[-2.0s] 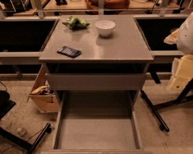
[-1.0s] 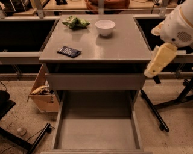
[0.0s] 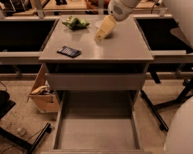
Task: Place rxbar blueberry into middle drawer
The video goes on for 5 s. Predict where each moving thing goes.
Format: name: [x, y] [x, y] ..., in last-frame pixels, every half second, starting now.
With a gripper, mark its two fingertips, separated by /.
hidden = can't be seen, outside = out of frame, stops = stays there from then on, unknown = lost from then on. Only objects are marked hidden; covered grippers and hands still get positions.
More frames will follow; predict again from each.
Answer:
robot gripper with yellow fingers: [96, 41]/[110, 11] [93, 41]/[105, 13] [82, 41]/[93, 15] [73, 43]/[83, 18] [67, 46]/[77, 23] [63, 49]/[74, 28] [60, 54]/[72, 34] [62, 54]/[71, 39] [64, 54]/[70, 44] [65, 54]/[69, 47] [65, 54]/[69, 47]

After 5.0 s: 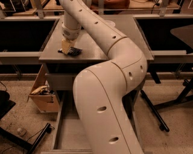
dark blue snack bar: [70, 51] [79, 48] [90, 50] [97, 66] [102, 93] [101, 107] [99, 112] [98, 120] [98, 124] [98, 126] [98, 128]
robot gripper with yellow fingers: [65, 54]/[69, 47] [73, 50]/[77, 44] [84, 52]/[88, 45] [92, 69]/[95, 62] [96, 96]/[100, 89] [96, 109]/[99, 103] [94, 115]/[97, 109] [94, 123]/[97, 116] [94, 128]/[97, 121] [94, 130]/[97, 123] [94, 131]/[97, 123]

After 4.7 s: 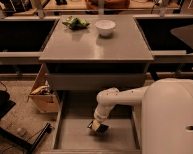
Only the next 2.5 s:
dark blue snack bar: [98, 127] [98, 129] [99, 131] stops
robot gripper with yellow fingers: [94, 130]/[97, 124] [93, 131]/[97, 123] [93, 133]/[98, 122] [91, 136]/[99, 117] [93, 137]/[101, 114] [100, 142]/[108, 113]

